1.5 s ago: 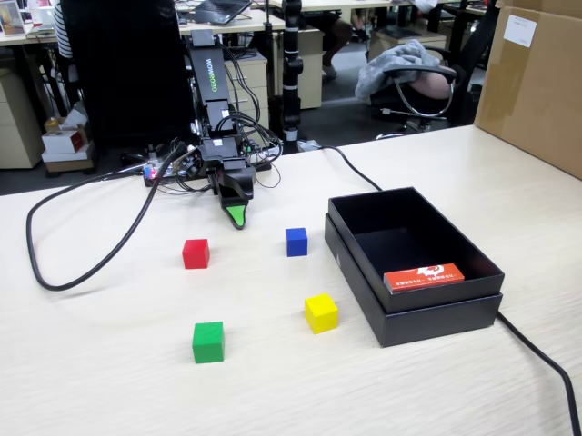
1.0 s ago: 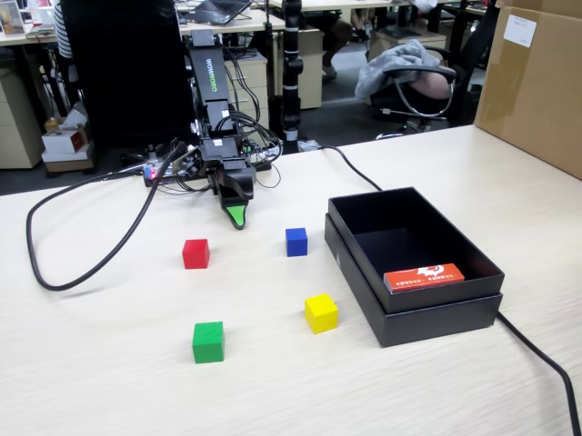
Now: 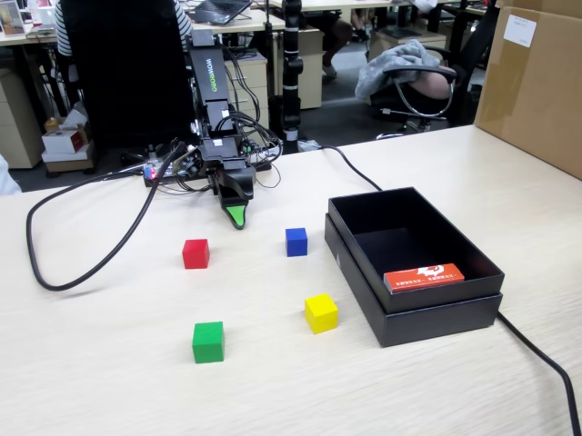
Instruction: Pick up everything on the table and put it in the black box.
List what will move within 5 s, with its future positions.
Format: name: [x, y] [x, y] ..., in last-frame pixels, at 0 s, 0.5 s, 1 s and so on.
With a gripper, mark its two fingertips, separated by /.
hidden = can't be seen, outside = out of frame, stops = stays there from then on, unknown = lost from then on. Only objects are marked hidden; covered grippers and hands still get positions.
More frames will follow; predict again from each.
red cube: [195, 253] [195, 253] [195, 253] [195, 253] [195, 253] [195, 254] [204, 248] [253, 219] [337, 218] [383, 235] [382, 244]
black robot gripper: [240, 228]/[246, 200] [231, 215]/[233, 202] [221, 201]/[221, 204] [200, 205]/[190, 220] [189, 233]/[176, 255] [194, 252]/[184, 275] [203, 248]/[198, 266] [250, 219]/[252, 230] [331, 217]/[345, 225] [376, 233]/[397, 242] [352, 214]/[377, 218]

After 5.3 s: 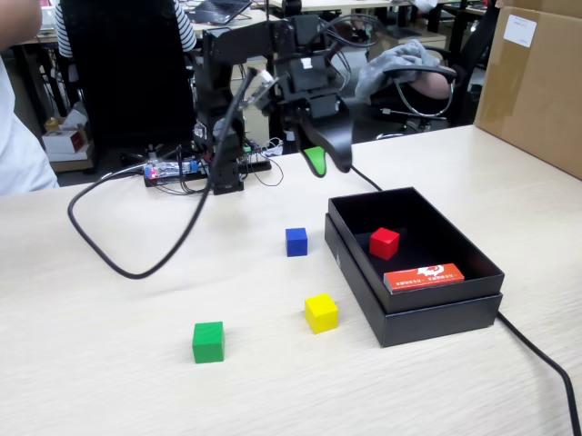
blue cube: [296, 242] [296, 242] [296, 242] [296, 242] [297, 234] [297, 227] [336, 196] [375, 207] [387, 220] [390, 223] [391, 223]
black robot gripper: [321, 176]/[346, 171] [311, 201]/[328, 207] [300, 227]/[311, 243] [294, 243]/[299, 268] [294, 236]/[299, 256] [295, 228]/[299, 242] [328, 197]/[347, 205] [366, 204]/[389, 211] [377, 218]/[409, 217] [333, 211]/[362, 202] [266, 206]/[280, 198]

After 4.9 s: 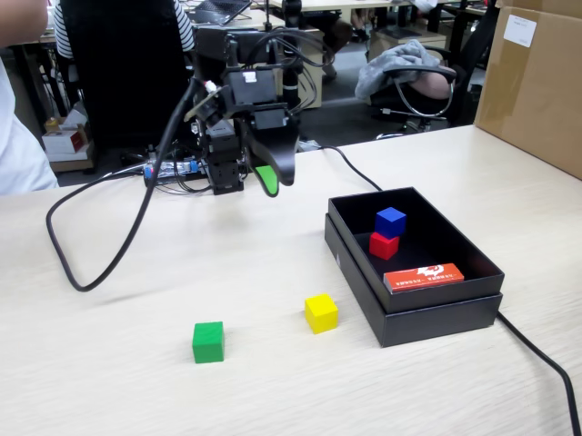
green cube: [208, 342] [208, 342] [208, 342] [208, 342] [209, 331] [258, 258] [332, 204] [371, 229] [374, 246] [378, 258] [380, 261]
black robot gripper: [273, 196]/[288, 184] [241, 244]/[247, 250] [208, 292]/[206, 316] [204, 318]/[200, 351] [205, 324]/[202, 349] [251, 260]/[259, 277] [321, 206]/[342, 218] [360, 228]/[384, 242] [361, 239]/[386, 254] [350, 223]/[377, 227] [313, 217]/[334, 218]

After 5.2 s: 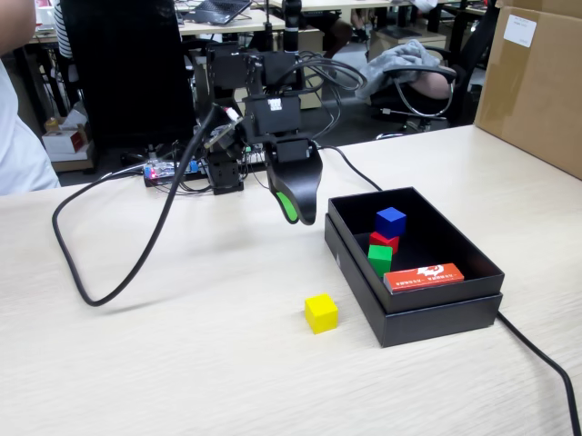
yellow cube: [321, 313] [321, 313] [321, 313] [314, 276] [333, 251] [371, 233] [380, 233] [382, 239] stops
black robot gripper: [294, 223]/[309, 224] [306, 285]/[326, 302] [310, 307]/[330, 324] [306, 275]/[321, 292] [326, 251]/[342, 267] [360, 231]/[383, 247] [360, 211]/[389, 216] [351, 191]/[387, 183] [268, 193]/[282, 173] [248, 204]/[254, 183] [244, 220]/[246, 195]

